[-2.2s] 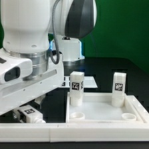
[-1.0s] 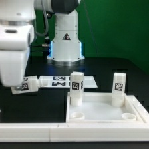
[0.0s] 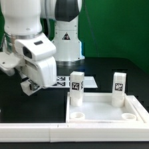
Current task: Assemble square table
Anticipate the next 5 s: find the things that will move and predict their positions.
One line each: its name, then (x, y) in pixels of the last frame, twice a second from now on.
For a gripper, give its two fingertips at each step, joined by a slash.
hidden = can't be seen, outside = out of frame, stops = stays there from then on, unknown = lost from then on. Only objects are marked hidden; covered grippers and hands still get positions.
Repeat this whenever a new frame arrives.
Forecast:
white table leg with tags: (33, 85) (33, 89) (33, 91) stops
gripper: (32, 89)/(26, 84) (32, 92)/(24, 88) (31, 89)/(18, 80) (28, 89)/(28, 77) (19, 89)/(31, 79) (17, 87)/(37, 81) (20, 87)/(44, 85) (23, 86)/(46, 87) (23, 82)/(42, 84) (25, 85)/(44, 87) (24, 90)/(43, 92)

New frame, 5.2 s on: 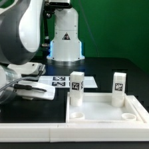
white table leg with tags: (33, 91) (36, 83) (38, 78) (49, 77) (76, 73) (102, 73) (114, 81) (126, 89) (131, 93) (132, 96) (130, 98)
gripper: (23, 92)/(42, 94) (29, 93)/(38, 94) (32, 76)/(41, 75) (40, 73)/(52, 71) (52, 69)/(65, 68) (104, 59)/(119, 58) (115, 66)/(129, 64) (127, 76)/(140, 75) (124, 83)/(138, 82) (127, 84)/(141, 83) (123, 86)/(137, 85)

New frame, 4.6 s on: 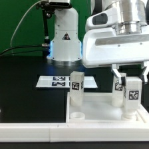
white table leg with tags: (132, 96) (129, 98) (133, 102) (134, 102) (134, 102) (134, 102) (134, 102) (133, 102) (134, 102) (134, 102) (135, 102)
gripper: (127, 84)/(141, 83) (122, 87)/(136, 86) (127, 90)/(140, 89) (122, 90)/(146, 88) (122, 94)/outside (123, 93)/(148, 93) (128, 93)/(142, 94) (131, 92)/(139, 96) (130, 92)/(140, 96) (125, 90)/outside (125, 93)/outside

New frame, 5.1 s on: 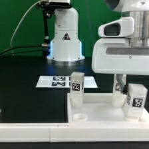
gripper: (127, 93)/outside (130, 93)/(144, 95) (137, 94)/(143, 97) (129, 93)/(147, 99) (122, 94)/outside (122, 96)/outside (127, 96)/(141, 98) (132, 94)/(138, 98) (124, 94)/(146, 98) (120, 96)/outside (122, 97)/(147, 96)

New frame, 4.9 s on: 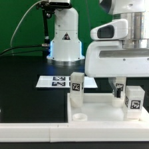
gripper: (121, 97)/(148, 96) (127, 96)/(141, 97) (132, 93)/(138, 97) (128, 93)/(148, 97) (121, 94)/outside (124, 97)/outside (127, 96)/(139, 98) (130, 94)/(136, 98) (120, 92)/(144, 97) (117, 93)/(148, 96) (121, 96)/(148, 96)

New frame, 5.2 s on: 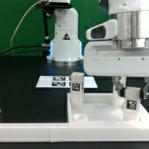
gripper: (127, 96)/(141, 96) (127, 94)/(139, 97) (128, 94)/(139, 97) (128, 94)/(139, 97) (127, 94)/(134, 98) (131, 93)/(130, 98) (131, 93)/(128, 99) (121, 79)/(118, 86) (112, 82)/(113, 88) (68, 85)/(82, 89) (53, 87)/(76, 90)

